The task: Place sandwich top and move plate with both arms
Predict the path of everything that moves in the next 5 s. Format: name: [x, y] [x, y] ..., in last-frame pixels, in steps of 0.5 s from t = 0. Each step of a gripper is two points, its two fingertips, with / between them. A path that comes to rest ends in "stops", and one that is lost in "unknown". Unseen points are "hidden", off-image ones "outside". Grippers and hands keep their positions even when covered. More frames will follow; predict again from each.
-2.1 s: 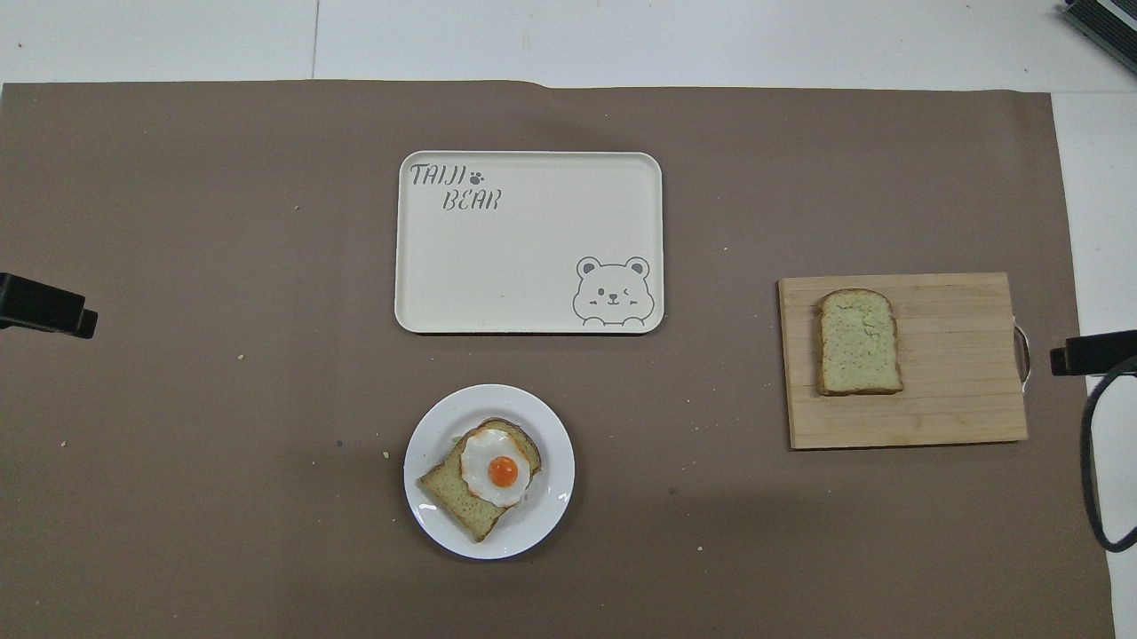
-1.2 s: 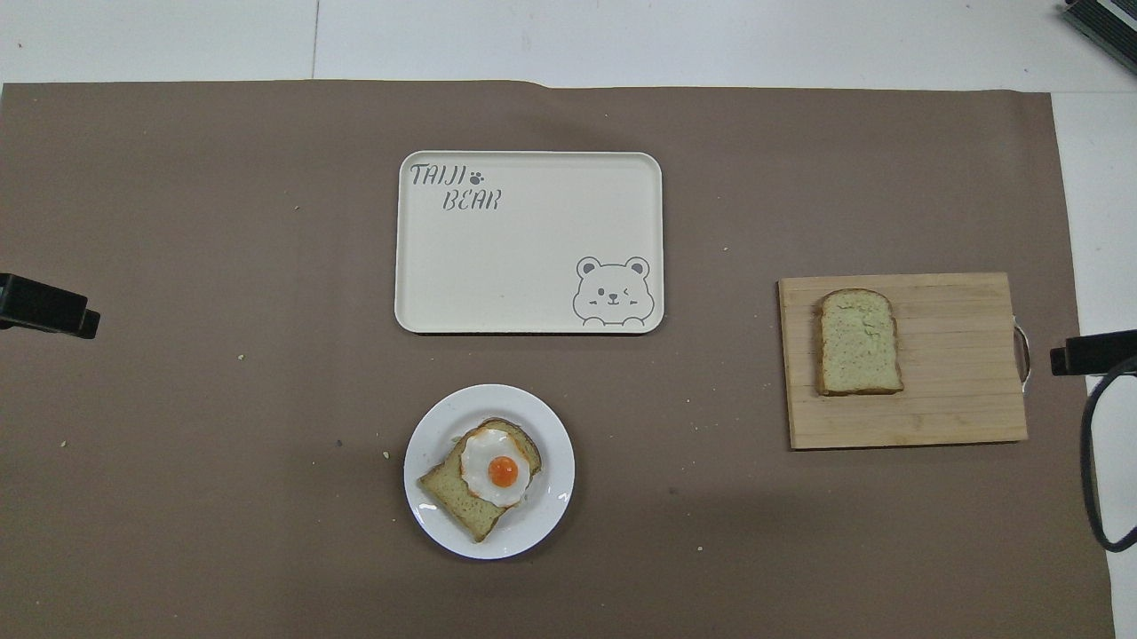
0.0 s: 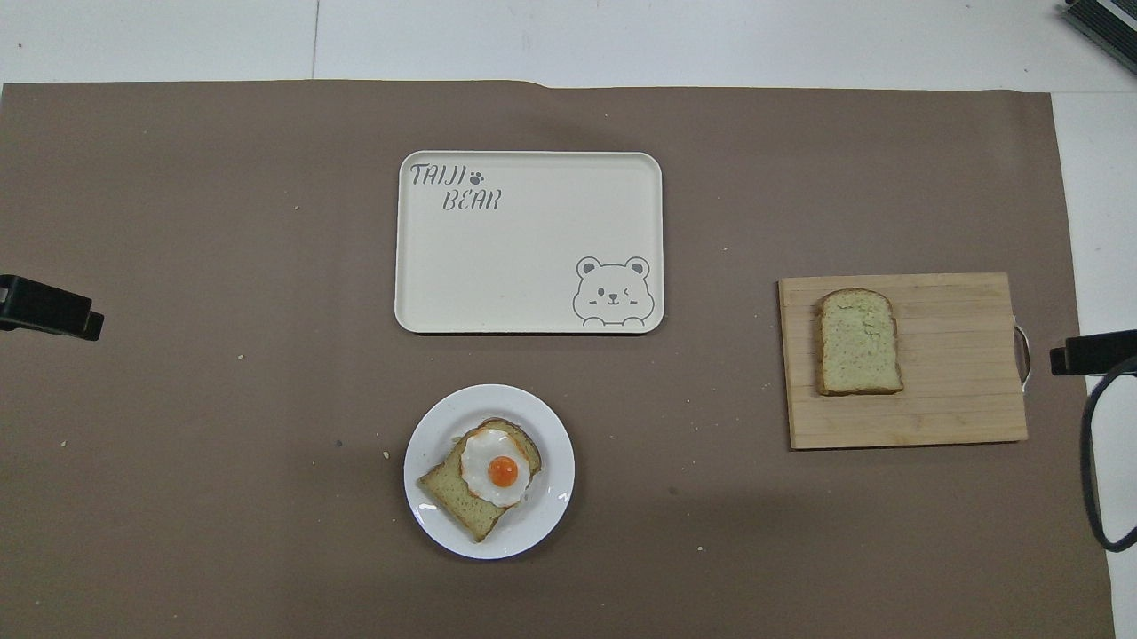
robot's right gripper: outside/[1063, 361] outside/[1063, 361] outside/[1064, 363] outside/[1061, 355] [1132, 316]/[1034, 312] [1024, 279]/[947, 274] [977, 303]/[910, 297] [937, 328]/[877, 319] [922, 340]/[864, 331] [891, 339]/[858, 334] [887, 338]/[871, 335]

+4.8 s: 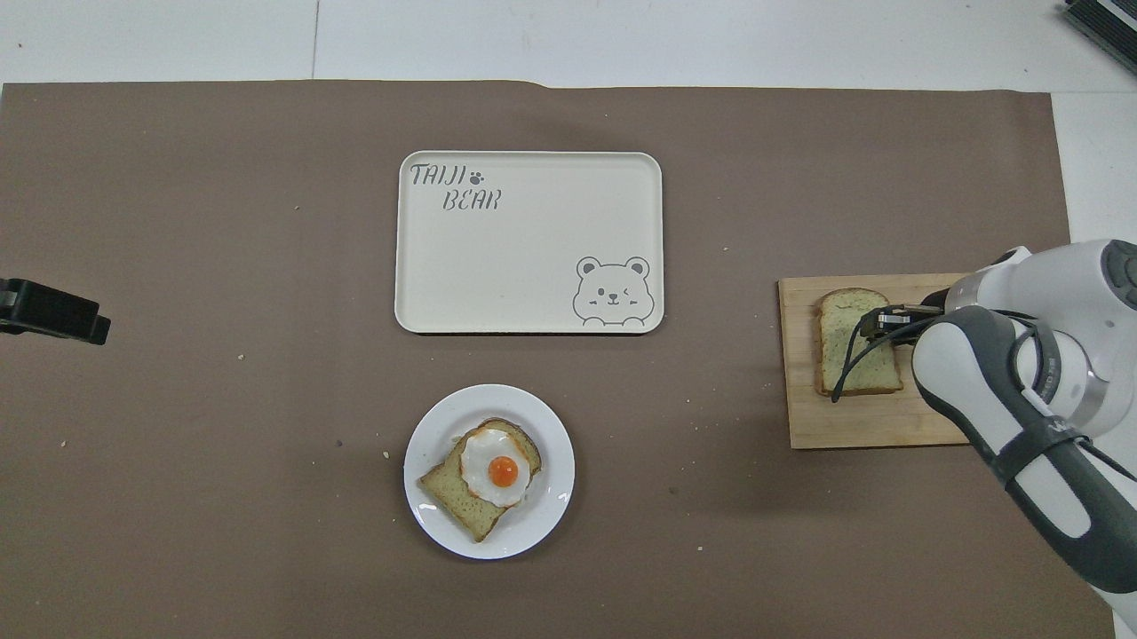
plain bread slice: [858, 343] [858, 342] [855, 331] [855, 344] [768, 374] [655, 413] [554, 439] [507, 447] stops
robot's right gripper: [889, 338]/[869, 335] [883, 338]/[874, 336] [886, 328]/[877, 327] [899, 332]/[889, 332] [802, 360]/[792, 361] [697, 395]/[687, 397] [593, 431]/[583, 433] [536, 441]/[526, 442] [541, 437]/[527, 438] [598, 385]/[537, 390] [675, 306]/[610, 307]

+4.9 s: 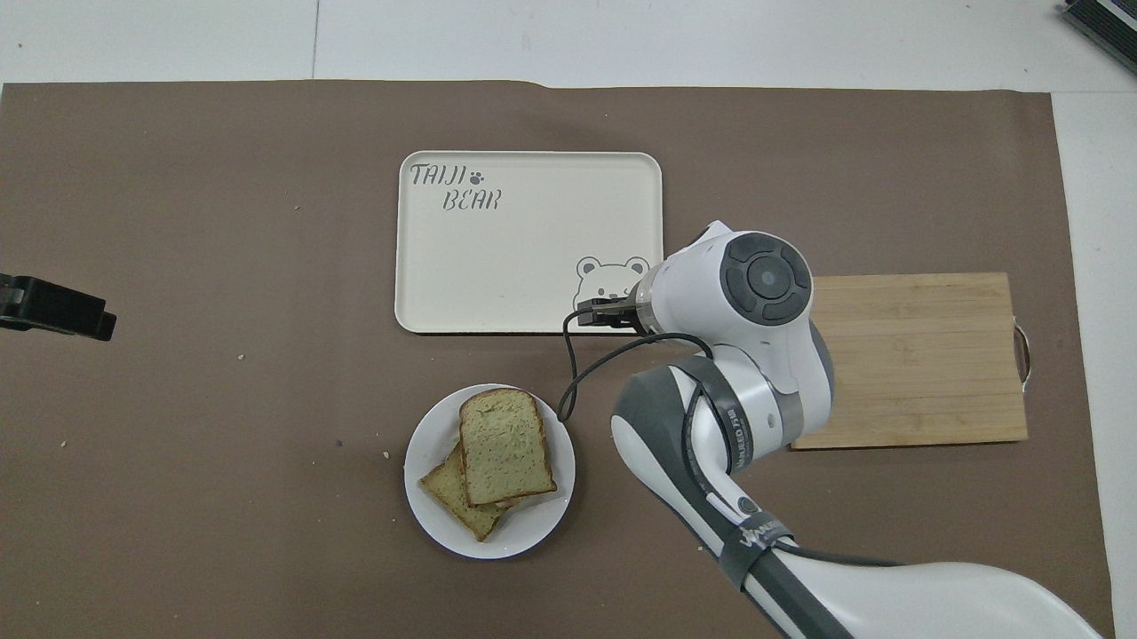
plain bread slice: [504, 447] [504, 447] [504, 447] [504, 447] [504, 447] [504, 447] [505, 447] [509, 447] [510, 435] [483, 346] [478, 262]
round white plate: [489, 470] [489, 470] [489, 470] [489, 470] [489, 470] [489, 470] [489, 470] [492, 472] [492, 460] [464, 374] [460, 292]
bread slice with fried egg: [481, 477] [481, 477] [481, 477] [481, 477] [481, 477] [481, 477] [482, 478] [485, 479] [485, 468] [457, 384] [453, 304]
robot's left gripper: [100, 327]/outside [135, 328]/[37, 315] [201, 338]/[128, 341] [282, 374]/[236, 381] [330, 397]/[298, 398] [409, 420]/[379, 416] [435, 443]/[412, 438] [436, 451]/[427, 449] [435, 449]/[431, 448] [370, 369]/[369, 369] [385, 277]/[384, 278]
robot's right gripper: [658, 319]/[594, 320] [752, 266]/[685, 259] [853, 243]/[779, 230] [966, 262]/[882, 243] [1068, 286]/[975, 267] outside/[1044, 302] [1133, 317]/[1031, 308] outside/[1056, 339] outside/[1047, 326] stops

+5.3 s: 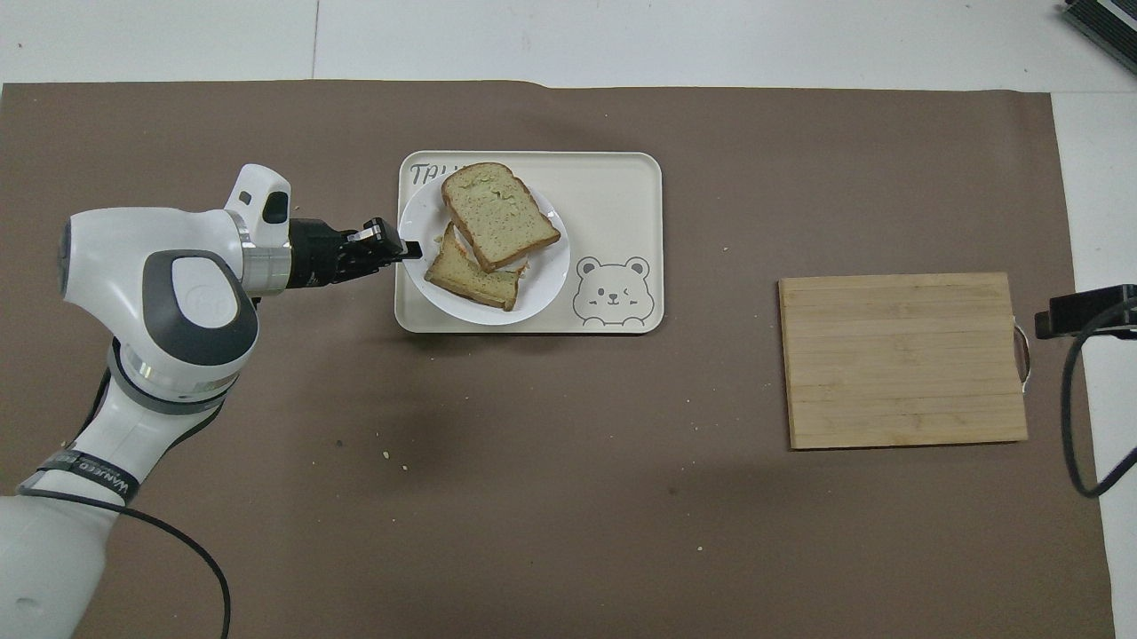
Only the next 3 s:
plain bread slice: [499, 215] [532, 210] stops
round white plate: [485, 247] [521, 241] stops
bread slice with fried egg: [480, 259] [517, 252] stops
robot's left gripper: [417, 247]/[415, 249] [463, 238]/[461, 240] [481, 239]/[450, 254] [394, 253]/[336, 255] [189, 287]/[104, 279] [37, 317]/outside [33, 340]/outside

